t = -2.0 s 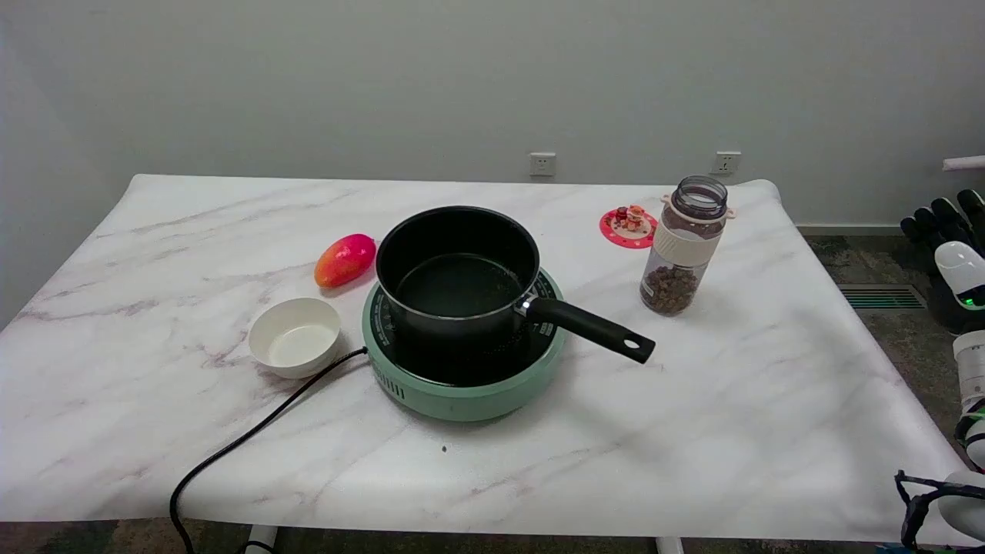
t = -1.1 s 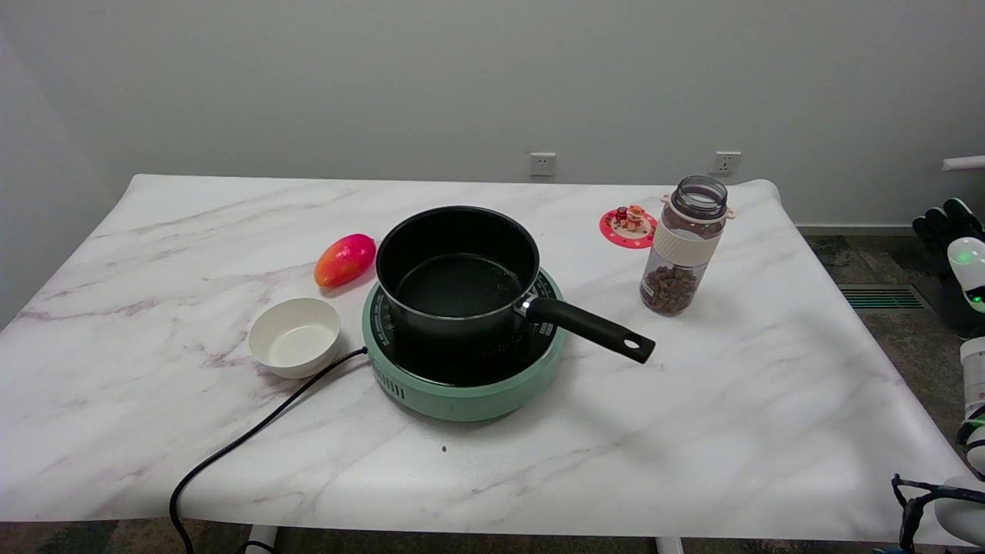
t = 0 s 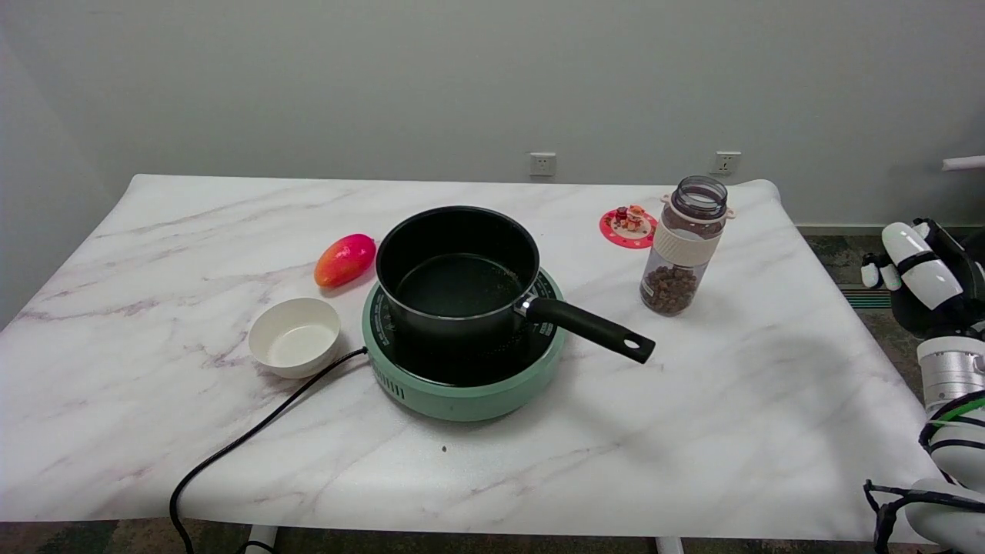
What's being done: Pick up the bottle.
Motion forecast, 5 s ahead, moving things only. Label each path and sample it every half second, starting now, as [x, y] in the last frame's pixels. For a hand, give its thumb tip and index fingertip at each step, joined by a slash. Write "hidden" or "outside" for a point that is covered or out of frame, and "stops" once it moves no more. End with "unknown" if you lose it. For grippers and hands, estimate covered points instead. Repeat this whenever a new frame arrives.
five-fingered robot hand: [891, 228]/[906, 229] [880, 255]/[883, 192] [839, 269]/[836, 197] [782, 268]/[776, 191] [749, 274]/[736, 188] [724, 278]/[709, 186] [705, 280]/[691, 192] [685, 278]/[674, 196] [676, 274]/[670, 195] [694, 274]/[686, 194] [726, 282]/[709, 186]

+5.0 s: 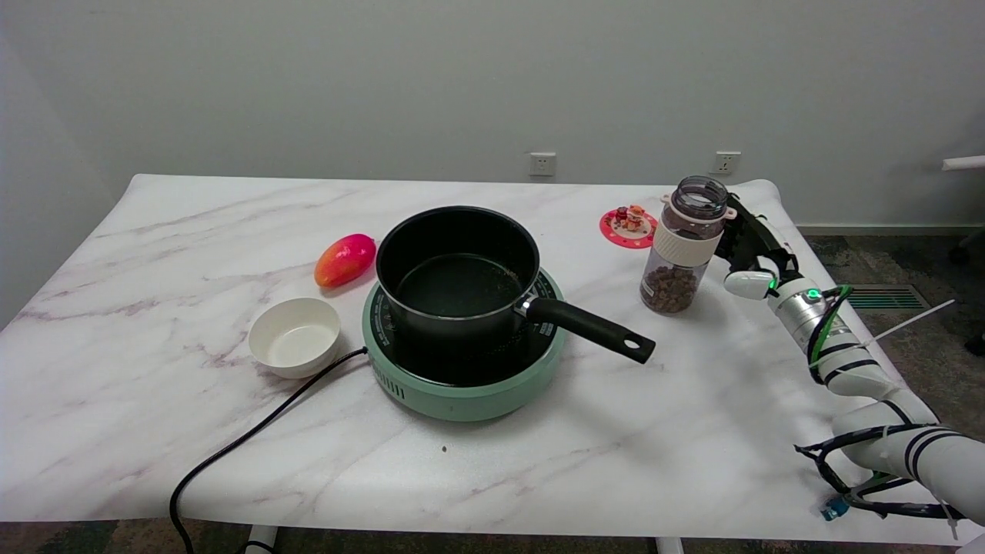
five-fingered robot hand: [726, 282]/[709, 186] [723, 282]/[705, 188] [719, 283]/[700, 191] [709, 281]/[694, 194] [696, 278]/[687, 198] [676, 272]/[681, 205] [666, 269]/[675, 212] [667, 270]/[673, 219] [670, 270]/[673, 223] [672, 268]/[676, 223] [673, 262]/[678, 219]

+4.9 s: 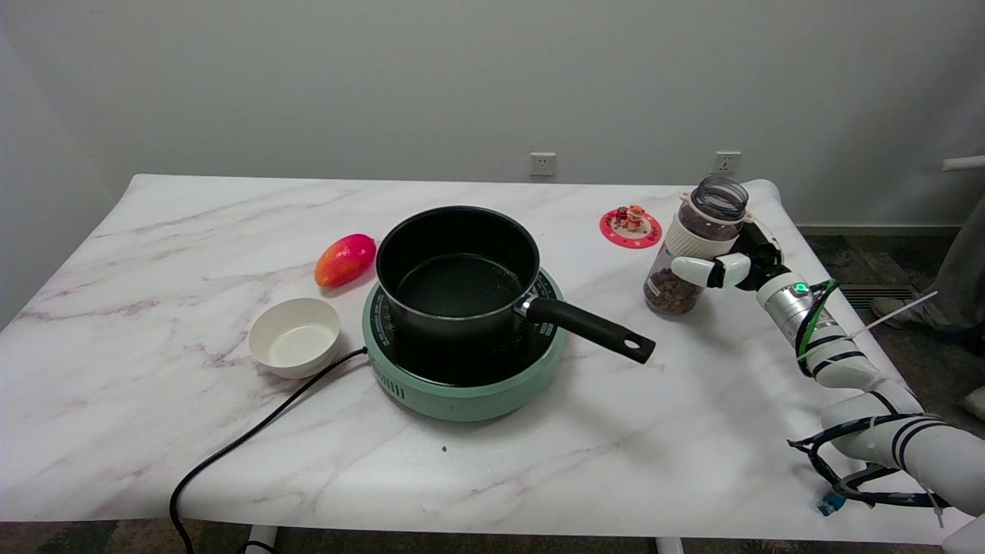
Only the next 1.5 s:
clear bottle with beige band and brown beans: [696, 246] [694, 223] [680, 187] [660, 154]
five-fingered robot hand: [674, 266]/[679, 223] [670, 246]/[676, 200] [656, 215]/[661, 166] [639, 188]/[642, 135]

